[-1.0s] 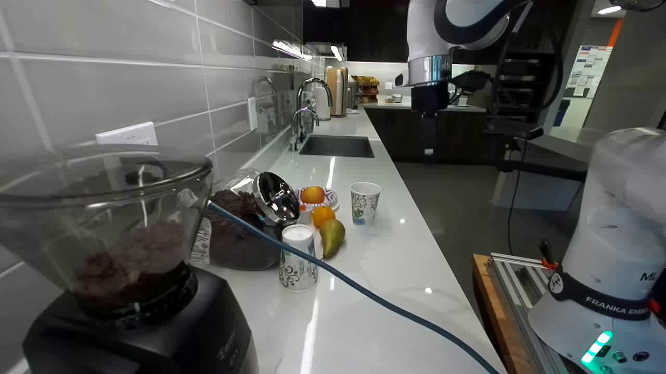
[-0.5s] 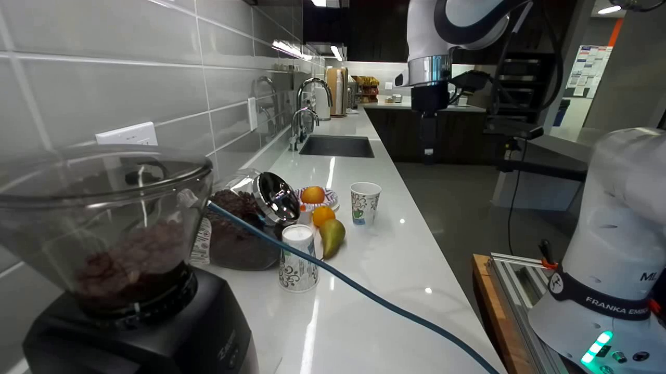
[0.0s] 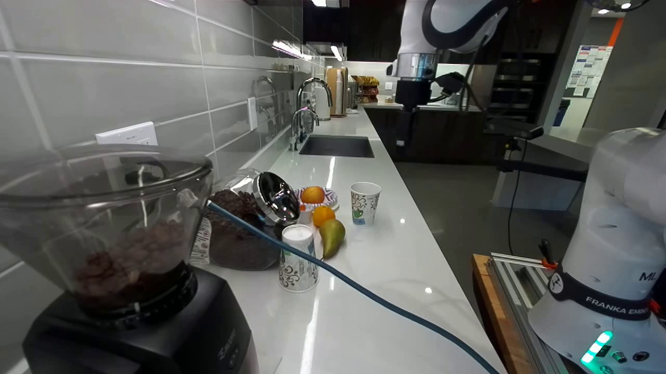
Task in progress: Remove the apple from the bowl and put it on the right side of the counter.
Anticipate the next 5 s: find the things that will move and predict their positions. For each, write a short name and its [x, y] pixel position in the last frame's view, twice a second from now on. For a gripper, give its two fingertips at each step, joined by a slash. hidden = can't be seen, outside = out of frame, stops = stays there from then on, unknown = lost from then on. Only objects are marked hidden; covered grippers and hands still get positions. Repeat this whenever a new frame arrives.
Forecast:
gripper: [407, 147]/[400, 155] [360, 143]/[347, 149] [328, 163]/[311, 168] [326, 168]/[309, 174] [329, 178]/[314, 185] [327, 179]/[312, 186] [325, 185]/[310, 192] [324, 189]/[309, 196] [325, 190]/[310, 198] [321, 191]/[308, 199] [316, 192]/[304, 201]

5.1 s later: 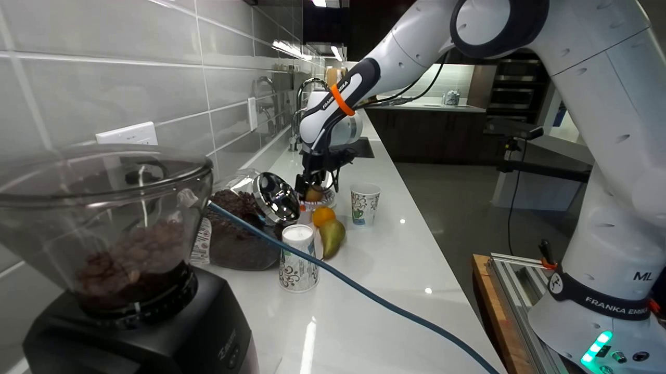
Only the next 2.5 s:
orange-red apple: [311, 194] [315, 178] [323, 177] [332, 177] stops
gripper: [316, 193]/[303, 201] [320, 179]/[306, 185] [339, 161]/[322, 164] [350, 167]/[333, 168] [344, 180]/[328, 181] [341, 173]/[323, 174]

